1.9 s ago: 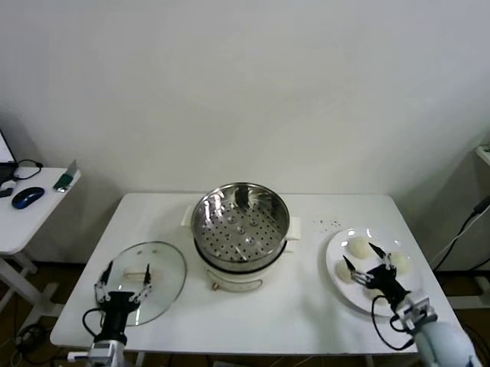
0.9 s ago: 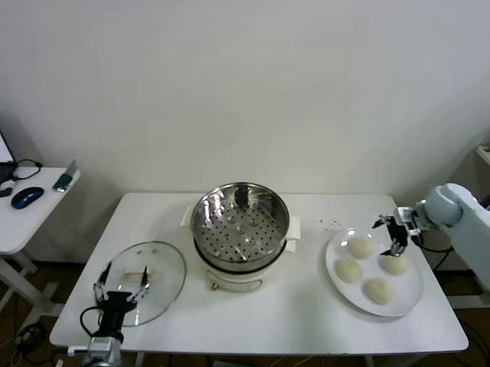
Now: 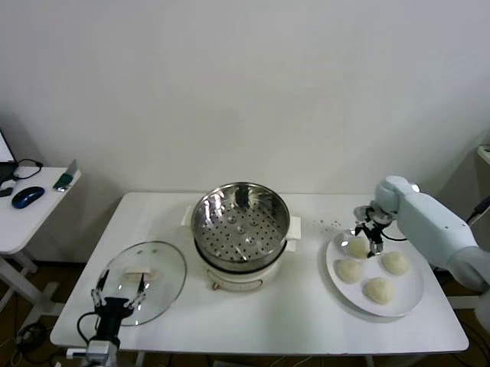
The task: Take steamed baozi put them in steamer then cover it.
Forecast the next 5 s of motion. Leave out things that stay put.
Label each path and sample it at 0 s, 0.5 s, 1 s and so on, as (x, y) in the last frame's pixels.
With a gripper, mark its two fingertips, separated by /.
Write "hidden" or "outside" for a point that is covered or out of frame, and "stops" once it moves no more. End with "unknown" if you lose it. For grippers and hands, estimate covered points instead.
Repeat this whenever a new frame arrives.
white baozi: (360, 247) (358, 246) (353, 227) (313, 187) (266, 187) (243, 201) (241, 209) stops
robot's left gripper: (107, 269)/(141, 273) (106, 272)/(140, 275) (107, 274)/(141, 277) (109, 279)/(143, 282) (113, 279)/(147, 283) (106, 283)/(141, 287) (107, 285)/(142, 289) (105, 285)/(140, 289) (110, 282)/(144, 287) stops
robot's right gripper: (358, 237)/(369, 260) (358, 238)/(367, 257) (345, 214)/(357, 231) (293, 173)/(313, 185) (243, 186)/(266, 190) (231, 204)/(253, 204) (231, 208)/(258, 207) (235, 189)/(263, 192) (291, 175)/(313, 195) (344, 227)/(354, 254) (356, 257)/(362, 284)

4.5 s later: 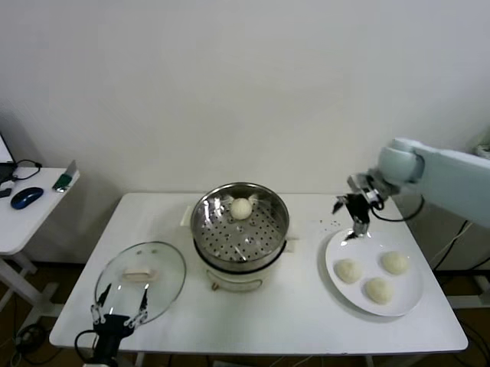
white baozi: (348, 271) (348, 271) (348, 271) (348, 264) (340, 237) (301, 193) (248, 196) (222, 219) (218, 232) stops
robot's left gripper: (110, 283)/(145, 288) (110, 286)/(145, 290) (109, 290)/(144, 294) (106, 291)/(141, 294) (109, 294)/(144, 297) (114, 294)/(150, 299) (115, 287)/(151, 293) (111, 286)/(147, 292) (111, 286)/(147, 291) (114, 283)/(150, 290) (116, 283)/(151, 290)
robot's right gripper: (344, 227)/(354, 254) (356, 257)/(362, 284) (350, 259)/(354, 285) (349, 259)/(353, 281) (342, 218)/(346, 238) (290, 175)/(292, 196) (238, 191)/(241, 212) (221, 216)/(224, 237) (218, 220)/(221, 244) (242, 203)/(246, 229) (315, 209)/(321, 236)

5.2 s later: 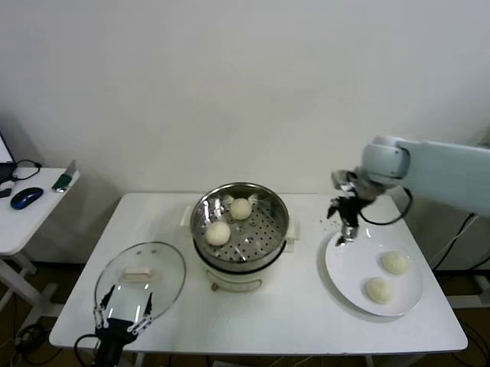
white baozi: (379, 291) (379, 291) (379, 291) (378, 289) (374, 267) (334, 200) (273, 201) (253, 237) (251, 249) stops
robot's left gripper: (114, 284)/(150, 291) (113, 289)/(149, 296) (114, 292)/(150, 298) (114, 292)/(149, 299) (115, 293)/(150, 300) (117, 293)/(152, 300) (117, 293)/(152, 300) (112, 295)/(148, 301) (111, 297)/(147, 302) (111, 300)/(146, 306) (112, 295)/(147, 301)
robot's right gripper: (341, 228)/(349, 256) (376, 270)/(386, 298) (380, 277)/(390, 306) (378, 279)/(387, 303) (365, 250)/(379, 271) (315, 191)/(339, 203) (257, 206)/(283, 207) (241, 242)/(267, 238) (239, 253)/(268, 247) (240, 231)/(270, 228) (289, 187)/(313, 204)

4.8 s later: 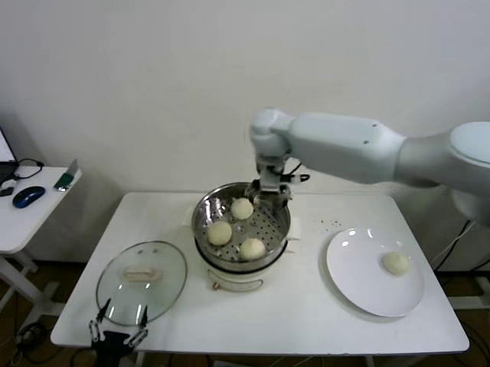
white baozi: (395, 263) (395, 263) (395, 263) (395, 263) (395, 263) (374, 237) (353, 210) (324, 207) (292, 211) (266, 214) (267, 219)
robot's left gripper: (110, 298)/(145, 304) (114, 290)/(149, 297) (115, 293)/(150, 299) (114, 294)/(150, 299) (115, 294)/(150, 300) (115, 295)/(150, 301) (126, 290)/(161, 296) (144, 284)/(177, 292) (147, 281)/(181, 289) (144, 281)/(177, 288) (140, 283)/(173, 290)
robot's right gripper: (263, 199)/(292, 206) (336, 199)/(353, 222) (383, 238)/(394, 264) (398, 249)/(408, 274) (395, 252)/(405, 277) (395, 253)/(403, 274) (360, 207)/(363, 226) (300, 175)/(301, 195) (273, 191)/(275, 212) (270, 207)/(273, 227) (271, 211)/(275, 234)

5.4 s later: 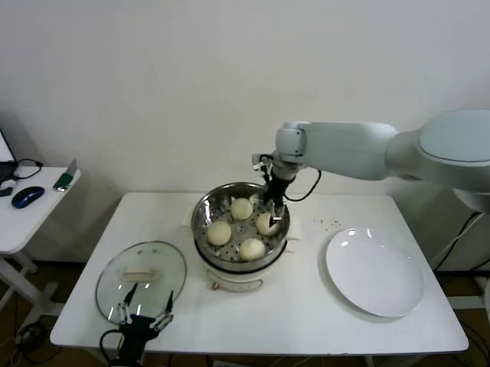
round glass lid: (141, 283) (141, 283) (141, 283) (141, 283) (141, 283) (141, 283) (141, 283) (141, 283) (140, 283) (135, 279) (132, 259)
robot's left gripper: (137, 282)/(171, 289) (127, 278)/(162, 284) (119, 271)/(154, 277) (109, 263)/(146, 270) (115, 253)/(141, 270) (128, 257)/(138, 276) (133, 256)/(139, 274) (135, 250)/(140, 267) (138, 251)/(141, 261) (138, 254)/(139, 256) (116, 239)/(117, 240)
robot's right gripper: (268, 203)/(273, 226) (279, 177)/(281, 203) (298, 172)/(289, 198) (322, 176)/(303, 196) (359, 204)/(334, 214) (381, 235)/(355, 239) (386, 247)/(359, 250) (386, 257)/(359, 260) (380, 266)/(353, 271) (378, 264)/(351, 269) (378, 258)/(351, 263)

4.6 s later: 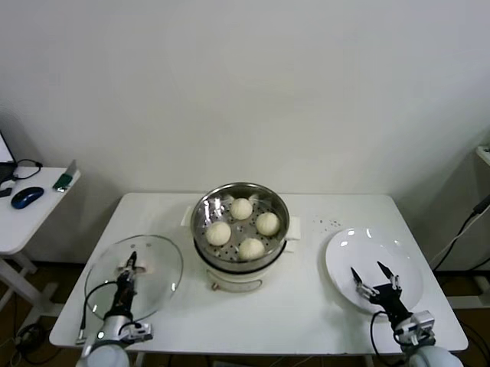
round glass lid: (134, 278) (132, 255) (130, 231) (176, 217) (217, 213) (236, 218) (240, 221) stops
robot's left gripper: (136, 252)/(137, 253) (111, 232)/(112, 234) (114, 200)/(115, 202) (173, 184)/(174, 186) (220, 181)/(220, 183) (237, 186)/(237, 188) (240, 192)/(241, 195) (242, 192)/(242, 194) (244, 193)/(244, 195) (242, 190)/(243, 197) (226, 187)/(231, 209)
robot's right gripper: (378, 263)/(351, 268) (377, 256)/(350, 261) (369, 246)/(343, 253) (362, 238)/(337, 246) (366, 237)/(340, 245) stops

